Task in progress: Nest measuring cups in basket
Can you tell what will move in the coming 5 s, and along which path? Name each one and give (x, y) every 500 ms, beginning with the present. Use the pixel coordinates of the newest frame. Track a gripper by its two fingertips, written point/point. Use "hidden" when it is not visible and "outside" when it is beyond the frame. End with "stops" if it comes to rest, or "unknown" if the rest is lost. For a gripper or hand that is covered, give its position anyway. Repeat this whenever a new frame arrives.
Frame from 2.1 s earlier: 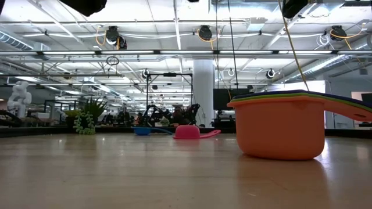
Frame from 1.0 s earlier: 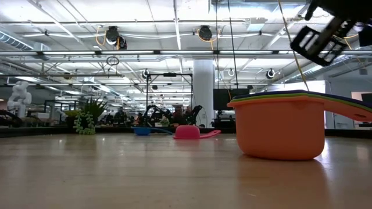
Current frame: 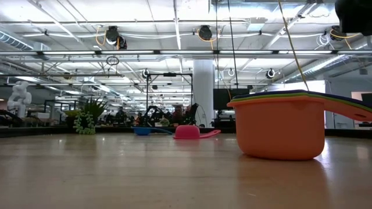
yellow measuring cup: hidden hidden hidden hidden hidden hidden hidden hidden hidden (280, 3) (284, 83)
robot's right gripper: outside outside outside outside outside outside outside outside outside outside (308, 20)/(305, 25)

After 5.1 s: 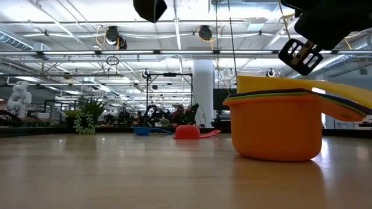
yellow measuring cup: (285, 99) (285, 99) (285, 99) (285, 99) (285, 99) (285, 99) (285, 99) (285, 96) (282, 69) (264, 9) hidden
orange measuring cup: (282, 127) (282, 127) (282, 127) (282, 127) (282, 127) (282, 127) (282, 127) (280, 127) (274, 127) stops
green measuring cup: (282, 119) (282, 119) (282, 119) (282, 119) (282, 119) (282, 119) (282, 119) (280, 119) (274, 119) stops
purple measuring cup: (282, 113) (282, 113) (282, 113) (282, 113) (282, 113) (282, 113) (282, 113) (280, 113) (274, 113) stops
robot's left gripper: outside (249, 17)/(249, 17) (249, 20)/(249, 20) (244, 15)/(244, 15) outside outside outside outside outside outside outside
robot's right gripper: (302, 24)/(300, 26) outside/(345, 4) outside outside outside outside outside outside/(346, 117) (362, 76)/(360, 78) outside outside

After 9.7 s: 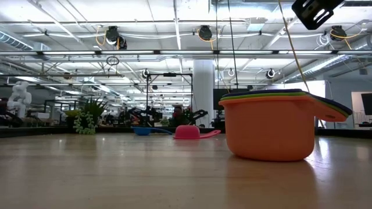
yellow measuring cup: hidden (336, 1) (318, 1) (273, 2) hidden hidden hidden hidden hidden (327, 6) (318, 26)

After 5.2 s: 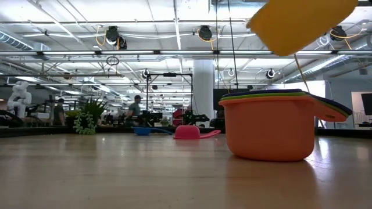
yellow measuring cup: (301, 19) (282, 20) (275, 46) (265, 72) (259, 85) (260, 91) (260, 98) (260, 105) stops
orange measuring cup: (274, 127) (274, 127) (274, 127) (273, 127) (266, 127) stops
green measuring cup: (274, 119) (274, 119) (274, 119) (273, 119) (266, 119) stops
purple measuring cup: (274, 113) (274, 113) (274, 113) (272, 113) (264, 113) stops
robot's right gripper: outside (319, 5)/(319, 5) (309, 34)/(309, 34) (301, 53)/(301, 53) (298, 65)/(298, 64) (305, 86)/(295, 70) (315, 99)/(298, 80) (325, 97)/(303, 82) (302, 75)/(284, 72) (307, 105)/(294, 102) (297, 106)/(286, 103)

